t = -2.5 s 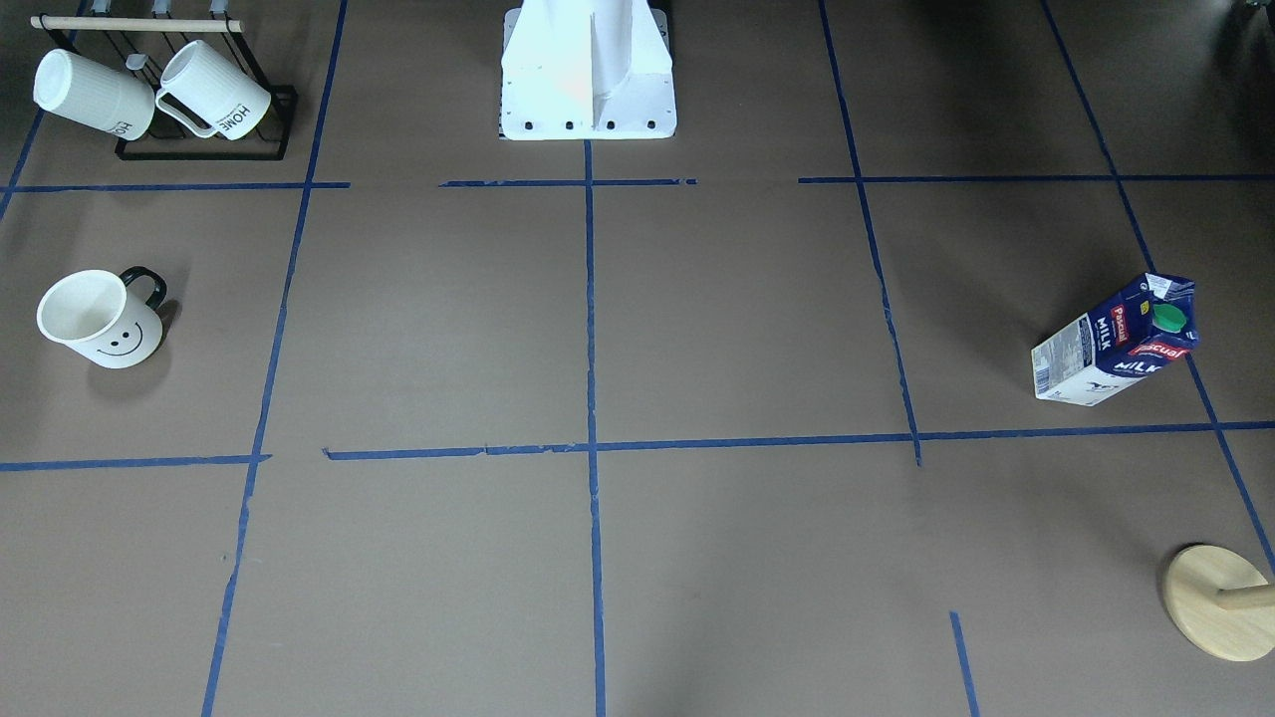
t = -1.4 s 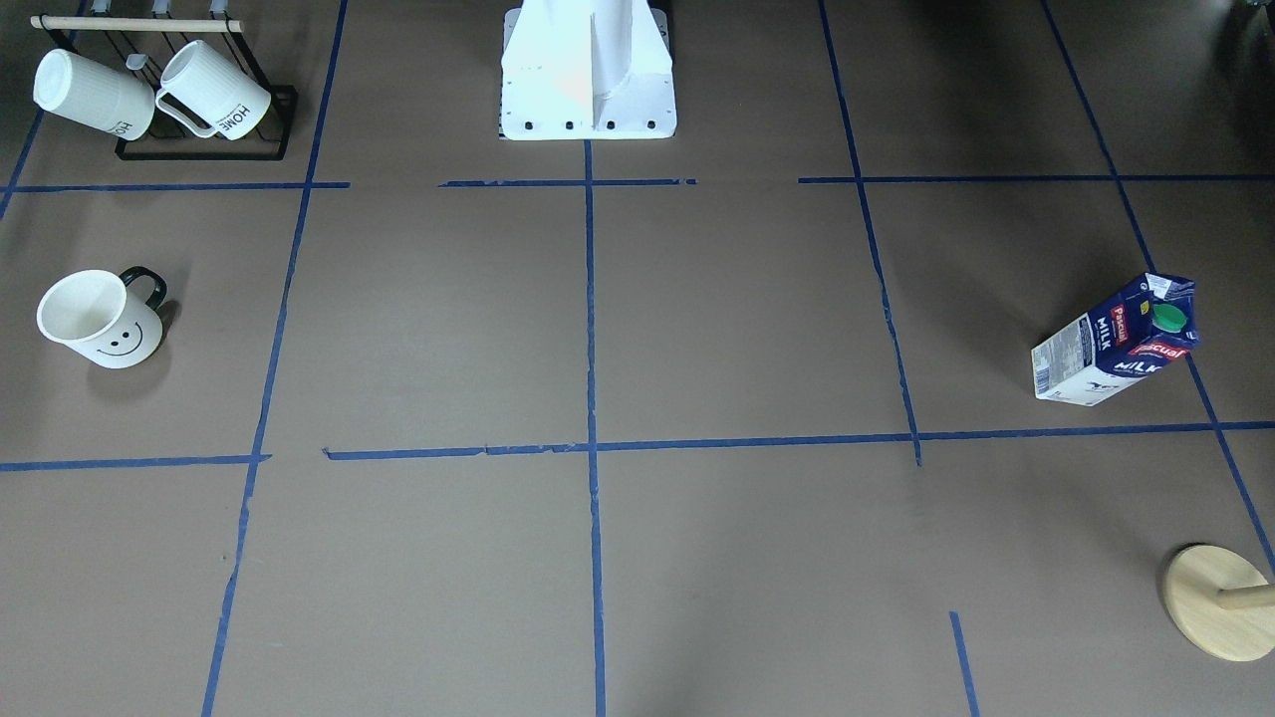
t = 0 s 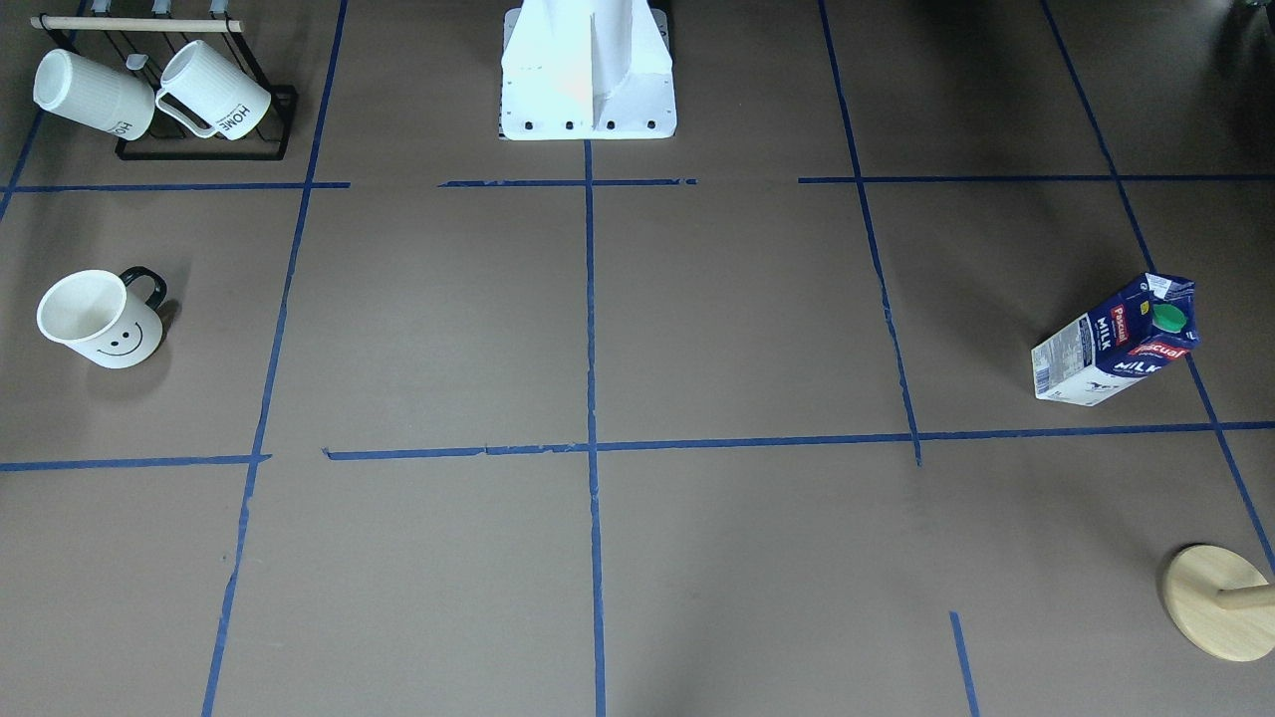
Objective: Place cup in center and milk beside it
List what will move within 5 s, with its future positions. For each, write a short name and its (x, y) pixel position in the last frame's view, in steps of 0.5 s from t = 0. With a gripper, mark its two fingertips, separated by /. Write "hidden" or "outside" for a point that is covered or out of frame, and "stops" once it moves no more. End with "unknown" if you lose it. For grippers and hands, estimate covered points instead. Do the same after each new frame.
white smiley mug with black handle: (104, 319) (104, 319) (104, 319) (104, 319) (104, 319) (130, 313) (179, 302) (231, 291) (357, 312) (484, 333) (546, 345)
robot's right gripper: outside outside (51, 288)/outside (79, 312)/(5, 313) (92, 317)/(29, 318) (72, 321)/(66, 321) (55, 300)/(51, 300) (210, 292)/(205, 292) (415, 324)/(410, 323) (489, 332)/(484, 331) (525, 339)/(520, 338)

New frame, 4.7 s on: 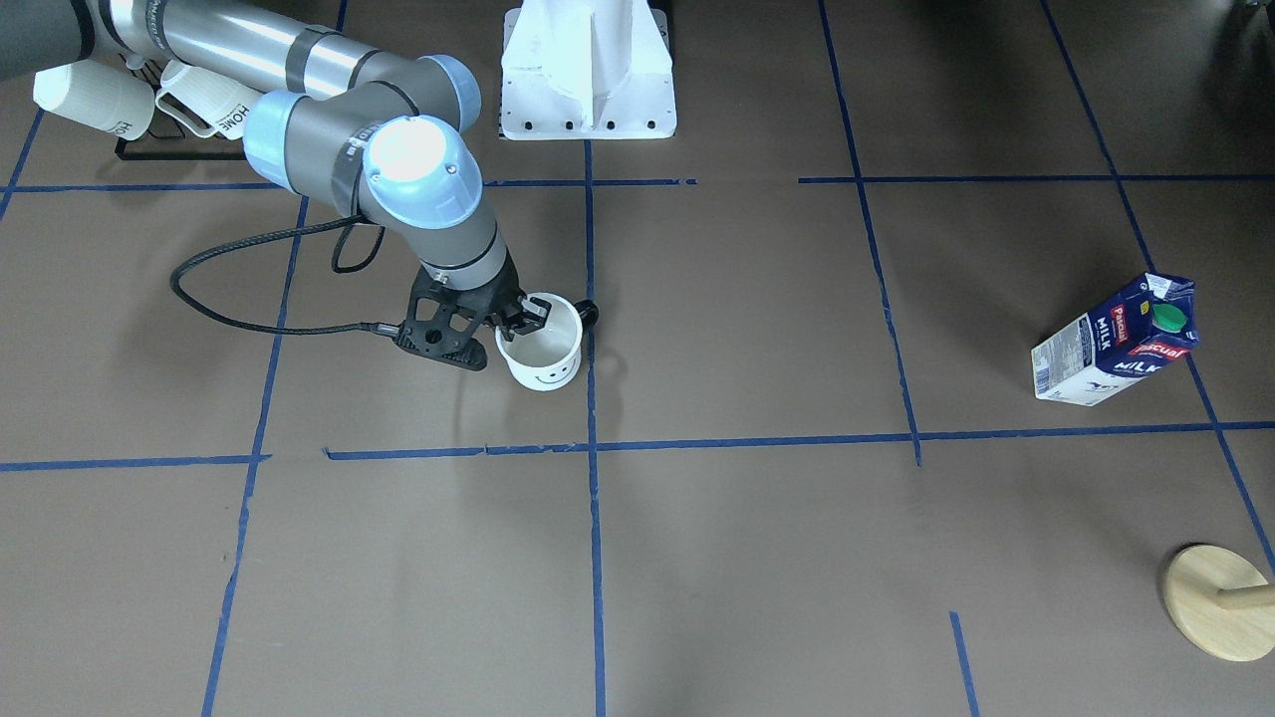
robot's left gripper: outside outside outside outside/(1260, 200) (1262, 249)/(1177, 225) (1241, 274)/(1154, 254) (1243, 307)/(1158, 289) (1244, 320)/(1160, 302) (1243, 331)/(1161, 316) (1221, 338)/(1141, 324) (1212, 349)/(1134, 336)
robot's right gripper: (508, 332)/(503, 331) (530, 342)/(526, 341) (544, 339)/(519, 334) (532, 334)/(461, 322) (442, 348)/(366, 332) (348, 340)/(264, 326) (278, 344)/(189, 331) (216, 338)/(121, 326) (159, 329)/(58, 316) (115, 329)/(10, 317) (96, 327)/outside

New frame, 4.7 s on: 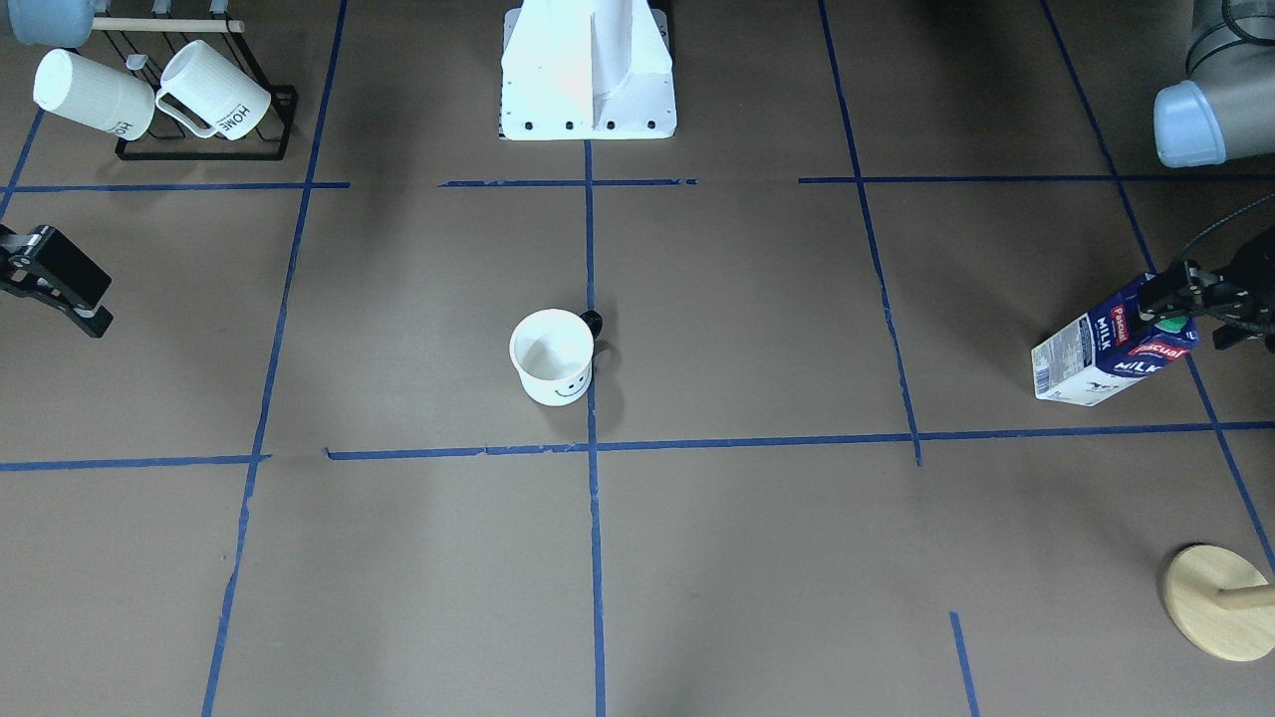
blue and white milk carton: (1116, 343) (1116, 343) (1116, 343) (1077, 331) (1026, 315) (975, 299) (813, 311) (695, 321) (661, 322) (650, 325) (640, 329)
robot's left gripper: (1213, 346)/(1135, 332) (1209, 348)/(1133, 336) (1189, 345)/(1121, 335) (1160, 327)/(1127, 322) (1144, 284)/(1108, 280) (998, 290)/(961, 290) (793, 318)/(759, 320) (718, 319)/(683, 319) (677, 319)/(643, 319) (654, 322)/(620, 323) (656, 323)/(619, 324)
robot's right gripper: (102, 329)/outside (95, 325)/outside (95, 324)/outside (94, 323)/outside (59, 309)/outside outside outside stops

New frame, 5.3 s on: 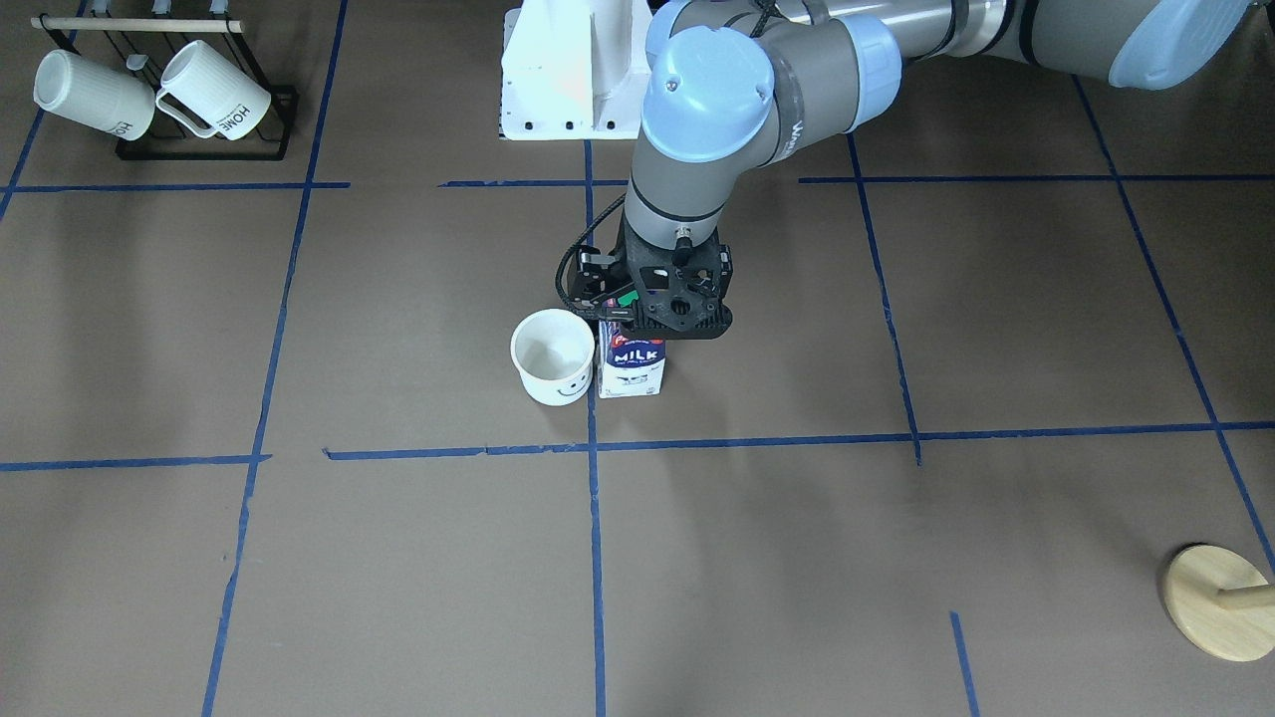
robot's left gripper: (676, 317)/(599, 318) (679, 312)/(596, 313) (765, 284)/(674, 280) (984, 249)/(891, 238) (1216, 209)/(1120, 201) outside outside outside outside stops

